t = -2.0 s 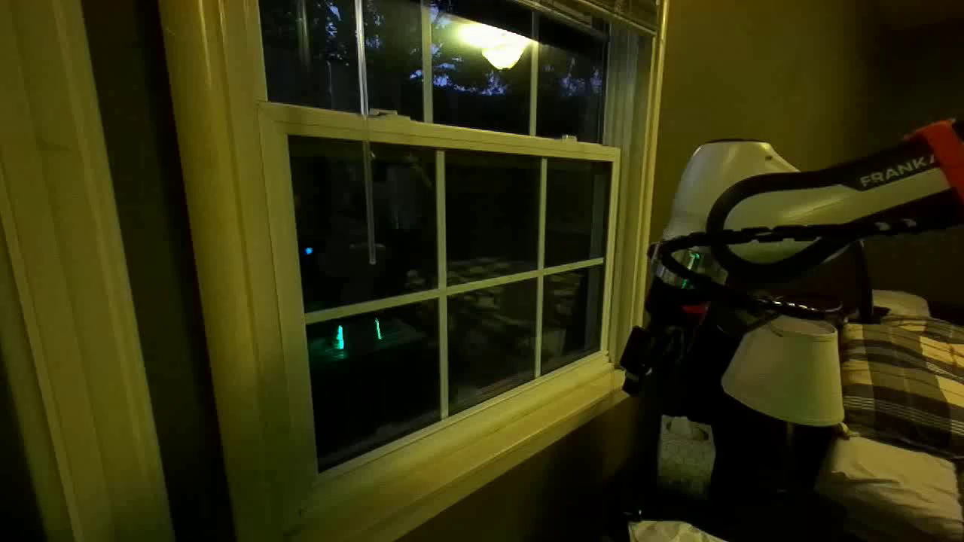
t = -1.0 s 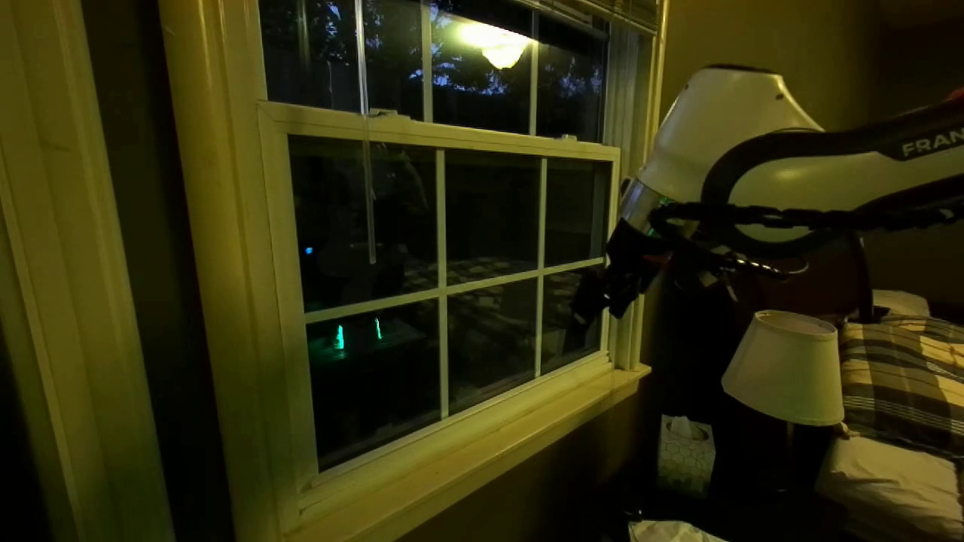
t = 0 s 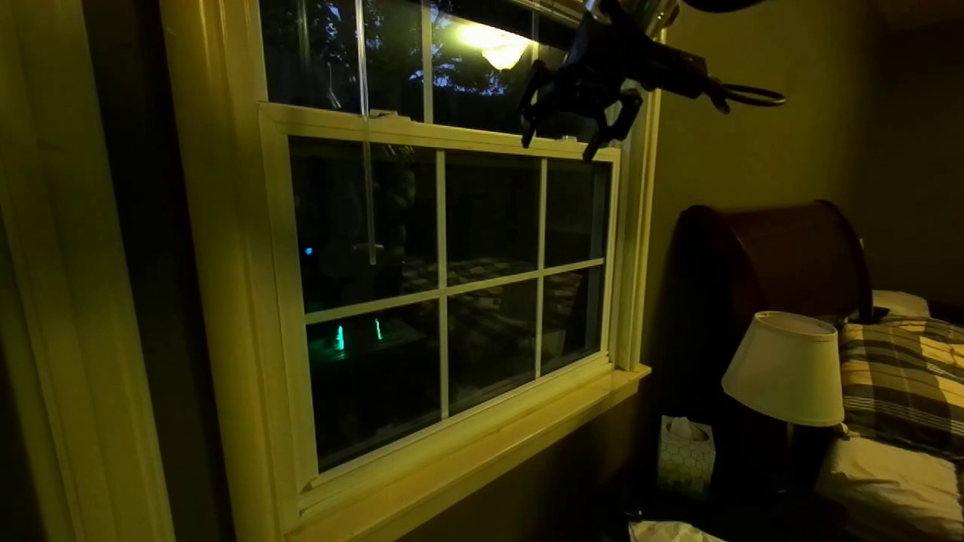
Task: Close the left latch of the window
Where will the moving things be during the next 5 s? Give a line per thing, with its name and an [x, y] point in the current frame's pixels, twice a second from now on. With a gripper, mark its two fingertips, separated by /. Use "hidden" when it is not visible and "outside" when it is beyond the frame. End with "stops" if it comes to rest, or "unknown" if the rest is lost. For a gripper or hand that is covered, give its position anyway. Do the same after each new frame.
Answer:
gripper: [583, 159]/[526, 146] [525, 122]/[469, 98] [490, 118]/[436, 93] [491, 115]/[437, 89] [478, 121]/[423, 99] [454, 122]/[400, 100] [440, 123]/[387, 102] [430, 127]/[377, 106] [427, 132]/[374, 111] stops

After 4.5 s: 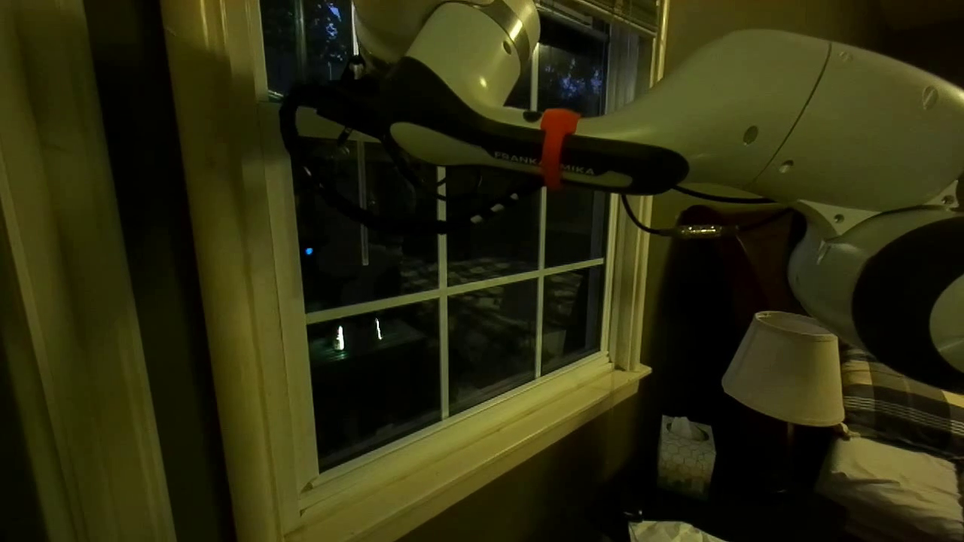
gripper: [424, 132]/[372, 110] [419, 131]/[367, 111] [427, 129]/[374, 112] [445, 119]/[390, 107] [479, 109]/[427, 101] [485, 117]/[434, 110] [465, 111]/[415, 101] [462, 110]/[413, 100] [487, 90]/[435, 82] [500, 102]/[444, 99] [486, 112]/[431, 108]

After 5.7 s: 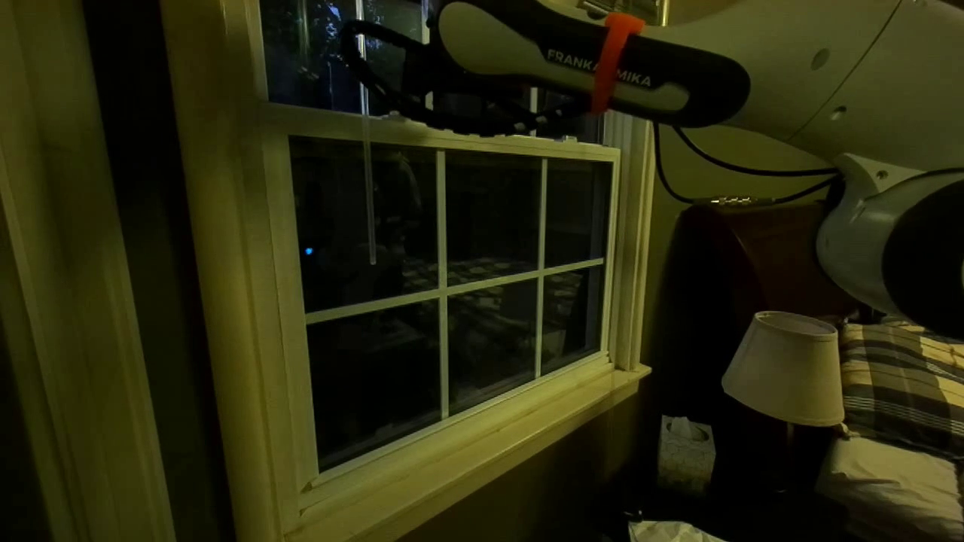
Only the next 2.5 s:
gripper: [481, 113]/[428, 109] [473, 117]/[421, 112] [467, 117]/[415, 110] [463, 120]/[412, 113] [473, 119]/[421, 114] [507, 105]/[452, 109]

